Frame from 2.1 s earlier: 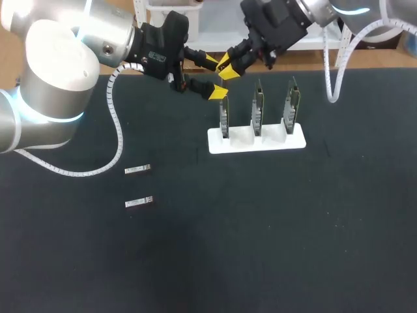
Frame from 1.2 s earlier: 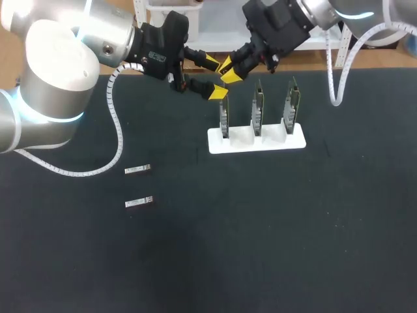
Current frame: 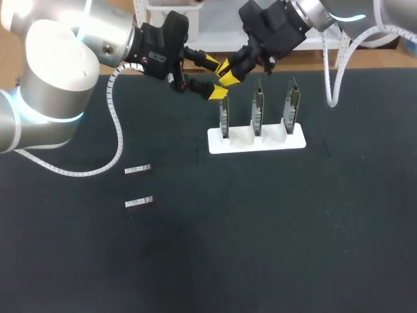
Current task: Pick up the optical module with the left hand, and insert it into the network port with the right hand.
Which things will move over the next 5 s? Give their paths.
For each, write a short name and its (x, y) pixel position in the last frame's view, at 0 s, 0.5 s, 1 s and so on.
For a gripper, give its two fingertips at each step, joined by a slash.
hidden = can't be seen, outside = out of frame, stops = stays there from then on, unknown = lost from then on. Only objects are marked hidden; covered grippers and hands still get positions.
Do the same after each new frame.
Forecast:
robot's right gripper: (222, 81)/(221, 76) (222, 83)/(221, 79) (223, 84)/(222, 80) (224, 87)/(221, 75) (233, 89)/(227, 65) (235, 79)/(234, 75) (233, 78)/(233, 78) (227, 80)/(227, 79) (225, 81)/(224, 81) (222, 84)/(222, 83) (222, 86)/(222, 86)

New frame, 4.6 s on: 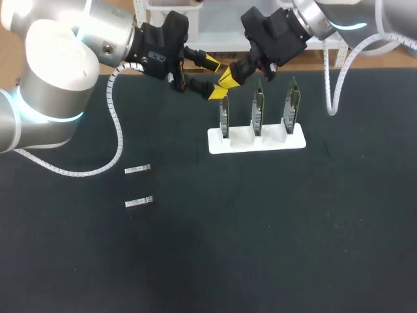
robot's right gripper: (222, 84)/(222, 84) (222, 86)/(222, 85) (222, 87)/(222, 86) (222, 87)/(221, 86) (222, 77)/(222, 77) (250, 72)/(250, 72) (264, 81)/(264, 81) (265, 80)/(265, 79) (268, 80)/(268, 79) (271, 79)/(271, 79) (272, 84)/(269, 72)

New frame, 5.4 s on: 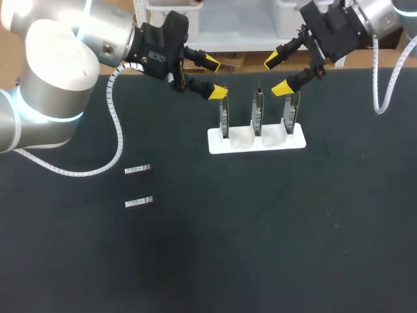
robot's left gripper: (217, 68)/(224, 93) (213, 69)/(221, 93) (182, 83)/(191, 111) (155, 114)/(161, 142) (146, 127)/(154, 153) (145, 128)/(152, 155) (142, 134)/(147, 165) (131, 144)/(135, 176) (130, 150)/(135, 180) (125, 158)/(131, 186) (126, 158)/(132, 186)

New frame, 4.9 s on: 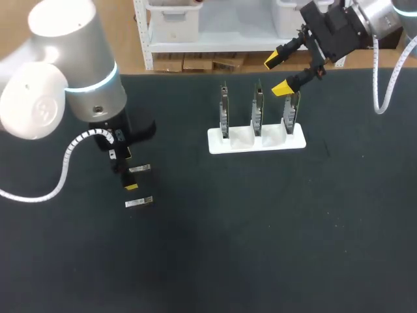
silver optical module: (137, 170) (137, 170) (138, 170) (139, 170) (144, 167) (139, 130) (152, 102) (171, 80) (191, 66) (207, 60) (218, 55)
robot's left gripper: (127, 158)/(132, 186) (126, 161)/(132, 188) (128, 162)/(135, 189) (130, 169)/(133, 181) (134, 175)/(135, 178) (134, 131)/(136, 135) (123, 125)/(125, 129) (150, 93)/(151, 97) (190, 67)/(190, 71) (195, 60)/(195, 64) (211, 59)/(211, 64)

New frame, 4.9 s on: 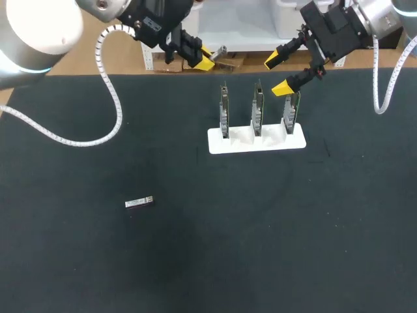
silver optical module: (216, 55) (229, 54) (231, 53) (244, 50) (248, 53) (257, 56) (265, 58) (270, 61) (269, 63) stops
robot's left gripper: (209, 61)/(209, 65) (222, 56)/(222, 61) (224, 56)/(224, 60) (237, 53)/(238, 58) (243, 58)/(243, 63) (255, 60)/(255, 65) (259, 56)/(259, 61) (268, 64)/(269, 68) (260, 73)/(261, 78) (265, 72)/(266, 76) (266, 70)/(267, 74)

